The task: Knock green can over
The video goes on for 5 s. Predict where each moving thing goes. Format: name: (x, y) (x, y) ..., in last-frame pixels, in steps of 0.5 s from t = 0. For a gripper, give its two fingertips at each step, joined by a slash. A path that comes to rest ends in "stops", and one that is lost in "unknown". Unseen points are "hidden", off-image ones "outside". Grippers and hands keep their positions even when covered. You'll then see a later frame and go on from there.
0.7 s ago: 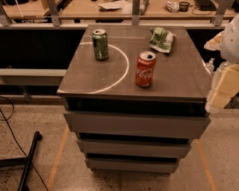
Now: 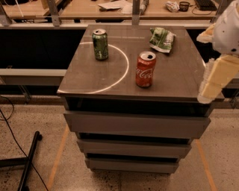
robot gripper: (204, 100)/(198, 38) (172, 71)/(170, 19) (140, 41)/(141, 0) (138, 40)/(140, 0) (128, 38)/(134, 0) (115, 38)/(123, 0) (105, 41)/(114, 5) (99, 47)/(109, 18) (95, 51)/(105, 26) (94, 51)/(102, 31) (96, 48)/(104, 33)

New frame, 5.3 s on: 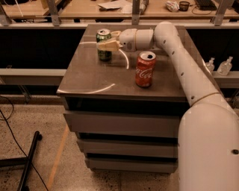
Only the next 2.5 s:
green can: (104, 45) (111, 42) (119, 40) (133, 44) (144, 48) (150, 50)
robot gripper: (98, 46)/(105, 35) (104, 44)/(110, 32) (112, 43)/(118, 30) (126, 48)/(131, 34) (136, 52)/(141, 39) (141, 55)/(146, 42)

